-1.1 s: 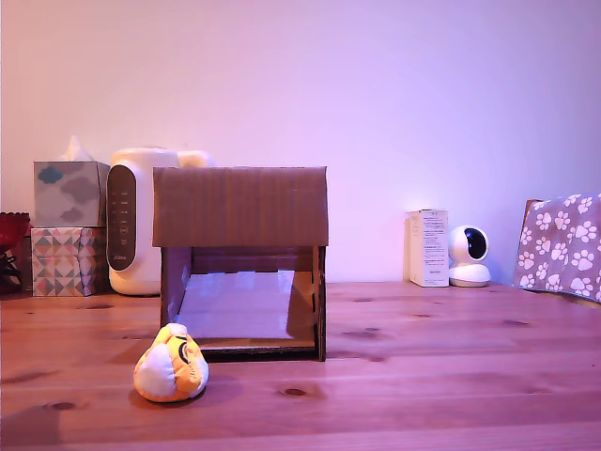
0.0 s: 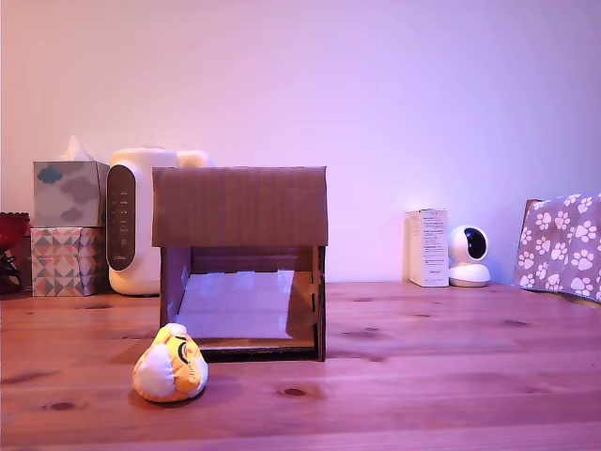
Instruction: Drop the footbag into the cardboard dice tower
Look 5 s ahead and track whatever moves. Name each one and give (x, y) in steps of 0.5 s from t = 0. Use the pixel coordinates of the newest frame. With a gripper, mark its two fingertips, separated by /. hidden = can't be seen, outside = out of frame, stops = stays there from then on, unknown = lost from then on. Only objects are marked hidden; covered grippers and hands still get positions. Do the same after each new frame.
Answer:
yellow and white footbag: (171, 365) (171, 365) (171, 365) (171, 365) (171, 365) (170, 364) (164, 350) (155, 245) (170, 101) (236, 83) (260, 181)
gripper: outside (40, 148)/(40, 148) (102, 278)/(102, 278) (101, 305)/(157, 288) (127, 310)/(191, 303) (153, 364)/(218, 366) (182, 361)/(195, 362) (173, 272)/(181, 270) (183, 95)/(190, 90) (256, 82)/(263, 79) (264, 155)/(270, 153)

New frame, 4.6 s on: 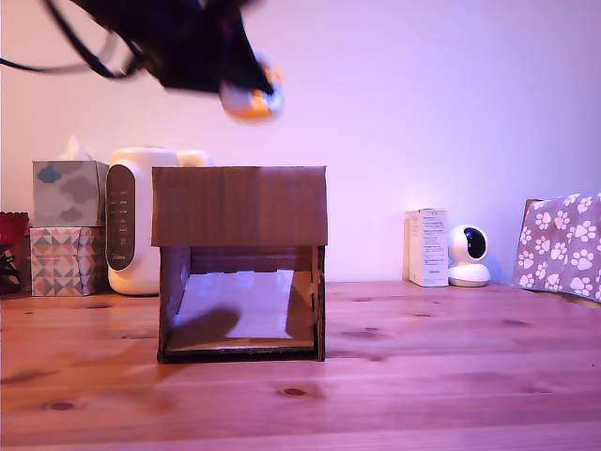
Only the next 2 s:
yellow and white footbag: (252, 86) (262, 205) (271, 323) (273, 347) (273, 347)
gripper: (262, 103)/(269, 101) (264, 153)/(272, 151) (242, 135)/(275, 125) (222, 33)/(224, 33) (178, 95)/(179, 95)

